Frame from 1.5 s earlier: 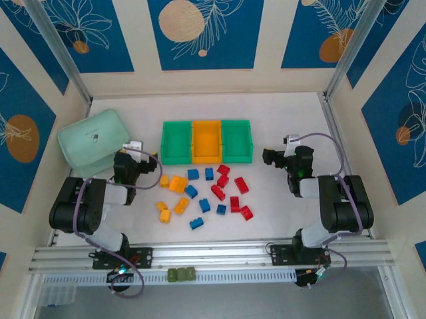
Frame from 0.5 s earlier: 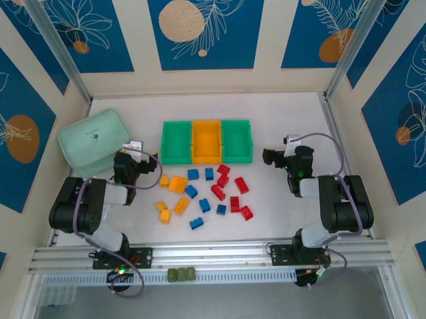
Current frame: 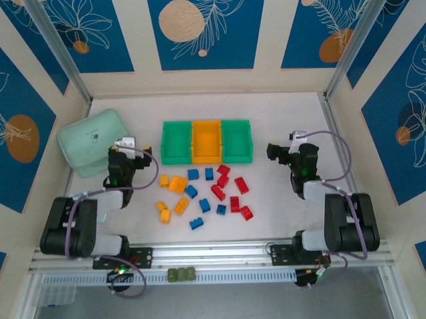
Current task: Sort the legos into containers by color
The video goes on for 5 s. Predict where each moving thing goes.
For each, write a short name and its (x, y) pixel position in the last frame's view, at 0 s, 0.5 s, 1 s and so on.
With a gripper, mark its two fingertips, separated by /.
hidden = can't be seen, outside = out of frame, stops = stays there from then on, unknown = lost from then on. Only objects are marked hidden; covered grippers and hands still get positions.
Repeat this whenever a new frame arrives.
small yellow lego brick: (164, 181) (164, 181) (164, 181) hidden hidden hidden hidden hidden hidden (181, 147) (182, 147)
robot's left gripper: (120, 146)/(144, 146) (113, 152)/(135, 144) (126, 168)/(146, 158) (140, 191)/(161, 183) (151, 189)/(170, 185) (158, 184)/(168, 182) (159, 182)/(165, 181) (154, 171)/(160, 170) (168, 146)/(174, 145) (173, 138)/(182, 138) (165, 141)/(177, 140)
robot's right gripper: (274, 144)/(296, 145) (284, 141)/(303, 151) (258, 145)/(277, 153) (222, 171)/(242, 171) (210, 176)/(230, 173) (208, 176)/(228, 172) (207, 175)/(227, 172) (205, 171)/(225, 167) (208, 164)/(229, 162) (207, 160)/(228, 158) (204, 160)/(225, 158)

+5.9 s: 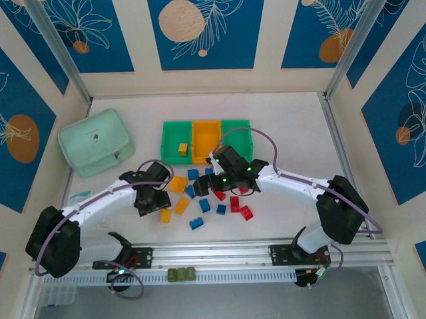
robot's left gripper: (150, 210)/(165, 205) (156, 211)/(169, 205) (158, 210)/(165, 207) (157, 204)/(163, 202) (162, 164)/(169, 163) (170, 139)/(176, 138) (169, 136)/(180, 135) (159, 159)/(172, 158) (157, 203)/(171, 202) (159, 218)/(171, 218) (162, 220)/(170, 219)
robot's right gripper: (198, 189)/(217, 184) (198, 190)/(217, 184) (198, 190)/(217, 184) (198, 186)/(218, 181) (202, 172)/(222, 169) (203, 165)/(224, 163) (205, 165)/(225, 163) (200, 176)/(221, 171) (200, 198)/(220, 191) stops

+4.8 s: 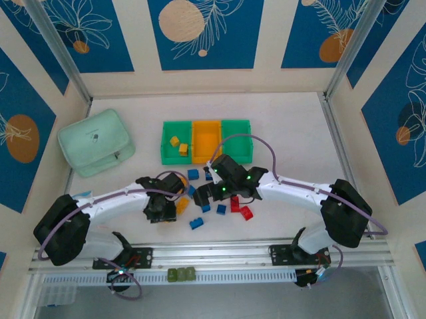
small yellow lego brick: (165, 216) hidden hidden (174, 144) (173, 148) (172, 152) hidden hidden hidden hidden hidden
blue lego brick: (191, 191) (191, 191) (191, 191) (191, 191) (191, 191) (191, 191) (191, 191) (193, 191) (195, 191) (199, 188) (201, 188)
robot's left gripper: (161, 220)/(171, 219) (160, 213)/(167, 212) (159, 170)/(166, 169) (166, 145)/(173, 144) (167, 141)/(177, 140) (161, 162)/(172, 160) (161, 189)/(174, 189) (169, 192)/(181, 192) (176, 191)/(187, 191) (179, 188)/(189, 188) (178, 186)/(185, 186)
robot's right gripper: (198, 198)/(217, 191) (196, 192)/(215, 184) (203, 175)/(223, 171) (204, 167)/(224, 163) (206, 164)/(226, 161) (203, 173)/(223, 169) (205, 182)/(225, 178) stops

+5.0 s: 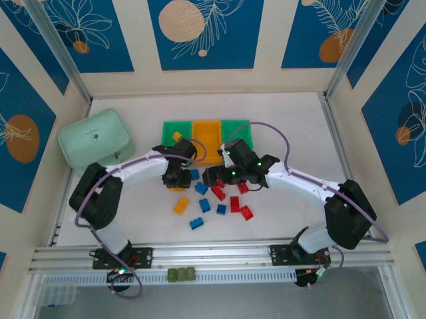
long yellow lego brick: (182, 183) hidden (178, 136) (170, 141) (170, 141) (170, 141) (170, 141) hidden hidden (170, 141) (169, 141)
long yellow lego brick: (174, 183) (174, 183) (174, 183) (174, 183) hidden hidden (174, 183) hidden hidden hidden (176, 145)
robot's left gripper: (178, 186)/(185, 186) (170, 152)/(177, 151) (172, 136)/(181, 136) (167, 137)/(179, 136) (163, 172)/(176, 172) (165, 190)/(179, 190) (167, 189)/(178, 189) (168, 187)/(175, 187) (167, 167)/(174, 166) (171, 139)/(179, 138) (165, 140)/(176, 139)
robot's right gripper: (207, 180)/(227, 177) (204, 172)/(224, 169) (204, 165)/(225, 161) (204, 166)/(225, 162) (204, 179)/(224, 174) (202, 184)/(222, 179) (202, 184)/(222, 179) (201, 183)/(221, 178) (200, 171)/(220, 167) (200, 156)/(220, 153) (202, 158)/(222, 154)

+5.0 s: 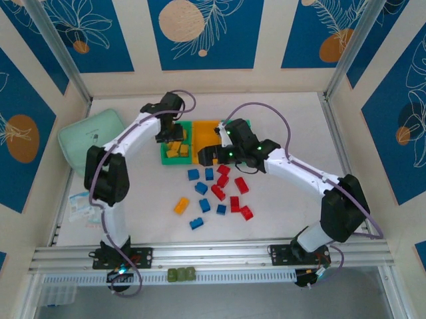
long yellow lego brick: (182, 205) (182, 205) (182, 205) (182, 205) (181, 205) (180, 204) hidden hidden hidden (174, 139) (174, 139)
robot's left gripper: (165, 139)/(177, 138) (158, 172)/(172, 171) (161, 203)/(178, 203) (174, 203)/(189, 205) (179, 205)/(188, 207) (175, 191)/(183, 192) (166, 150)/(173, 149) (171, 136)/(181, 134) (165, 140)/(177, 138) (156, 172)/(172, 169) (150, 190)/(171, 183)
robot's right gripper: (202, 158)/(222, 154) (209, 173)/(229, 169) (211, 192)/(231, 189) (212, 192)/(232, 191) (212, 189)/(233, 188) (214, 181)/(234, 181) (211, 168)/(230, 168) (207, 161)/(227, 161) (205, 166)/(225, 166) (202, 182)/(223, 176) (199, 191)/(217, 182)

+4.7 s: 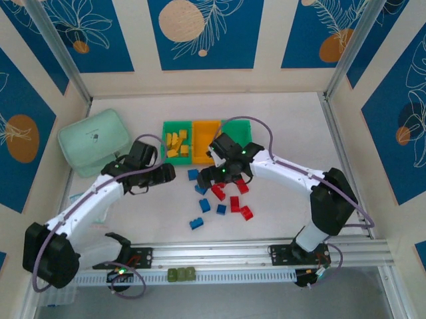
robot's left gripper: (154, 178)/(171, 174) (149, 191)/(171, 183) (147, 193)/(169, 184) (147, 193)/(169, 185) (150, 186)/(171, 178) (155, 177)/(176, 168) (155, 178)/(176, 171) (160, 190)/(181, 182) (160, 191)/(181, 183) (162, 188)/(183, 180) (165, 176)/(186, 170)
robot's right gripper: (204, 184)/(224, 178) (198, 191)/(214, 182) (197, 192)/(207, 183) (198, 188)/(204, 183) (201, 158)/(207, 155) (202, 141)/(215, 135) (207, 158)/(222, 153) (206, 172)/(219, 169) (207, 174)/(214, 172) (205, 165)/(211, 163) (210, 142)/(216, 140)

